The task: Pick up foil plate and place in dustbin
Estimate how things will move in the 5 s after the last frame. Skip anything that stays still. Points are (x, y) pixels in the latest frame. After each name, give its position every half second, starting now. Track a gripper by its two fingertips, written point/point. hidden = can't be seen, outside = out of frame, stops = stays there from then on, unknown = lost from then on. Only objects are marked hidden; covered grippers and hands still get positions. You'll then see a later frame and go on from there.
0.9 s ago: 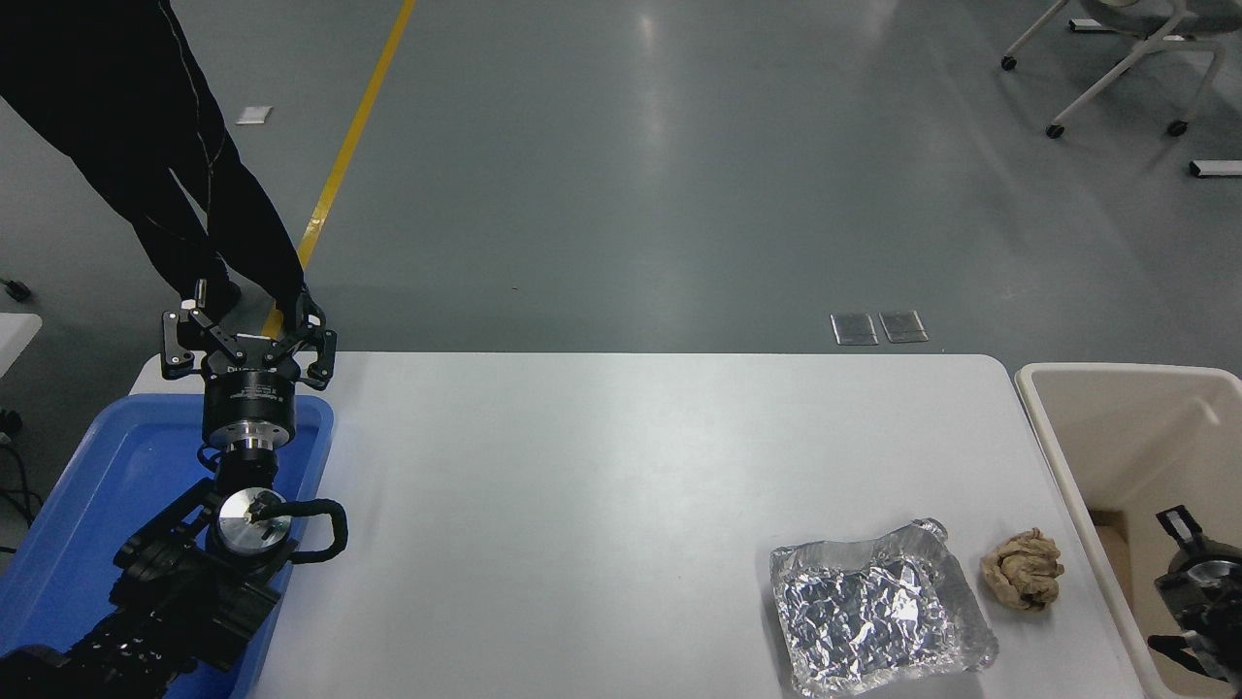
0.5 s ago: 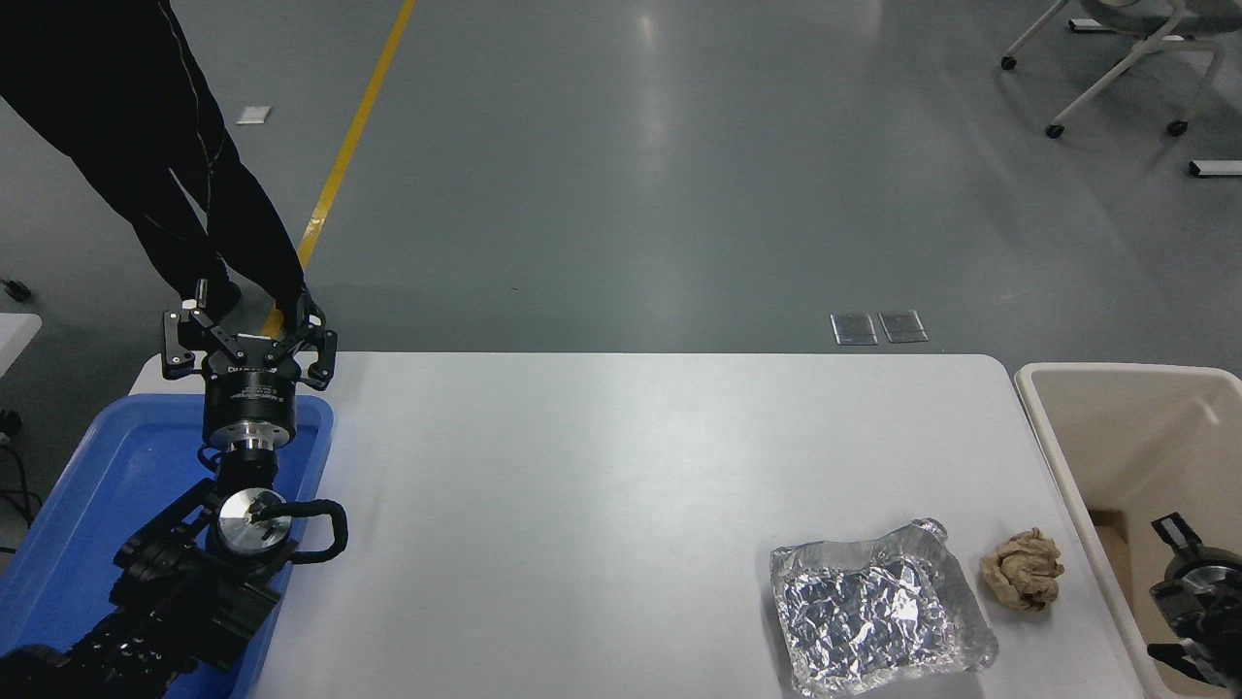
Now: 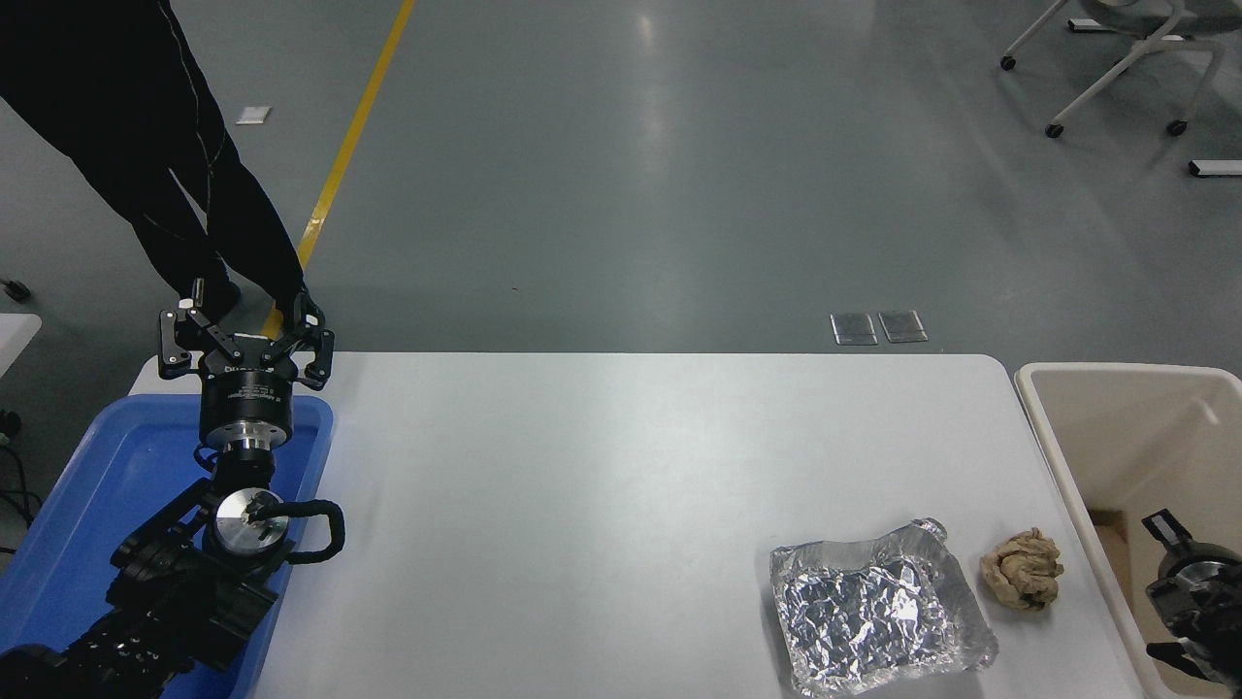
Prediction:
robot's right gripper: (1196, 551)/(1196, 551) (1171, 519)/(1178, 527) (1054, 414)/(1129, 465) (907, 362)/(998, 402) (849, 300)/(954, 335) (913, 362)/(1020, 397) (961, 474)/(1058, 515) (940, 542)/(1025, 567) (921, 578)/(1001, 591) (924, 582)/(997, 592) (951, 590)/(952, 590)

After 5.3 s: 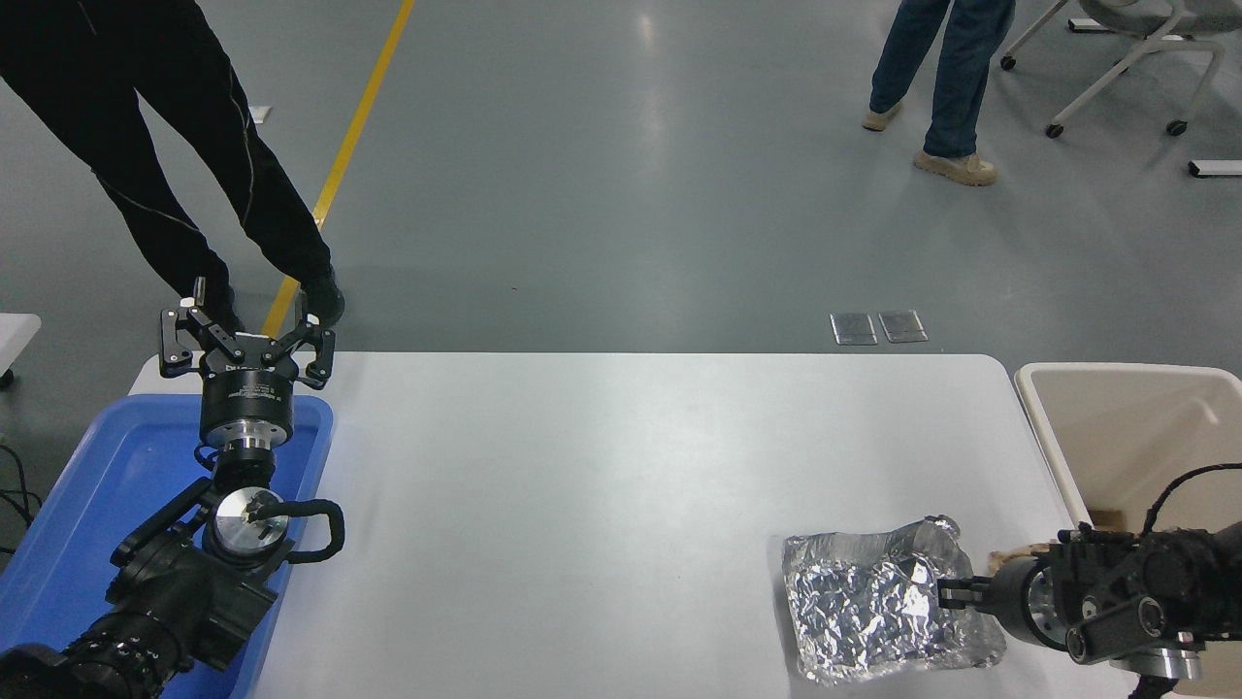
crinkled foil plate: (889, 600) (881, 594) (904, 492) (901, 395) (933, 380) (1009, 355) (1075, 366) (1132, 437) (1135, 511) hidden hidden
robot's right gripper: (961, 586)/(961, 586) (965, 586)/(965, 586) (996, 489)/(996, 489) (993, 389)/(993, 389) (1012, 380)/(1012, 380) (1098, 370)/(1098, 370) (1163, 398)/(1163, 398) (1226, 484)/(1226, 484) (1229, 535)/outside (1228, 507)/outside (1072, 414)/(1143, 468)

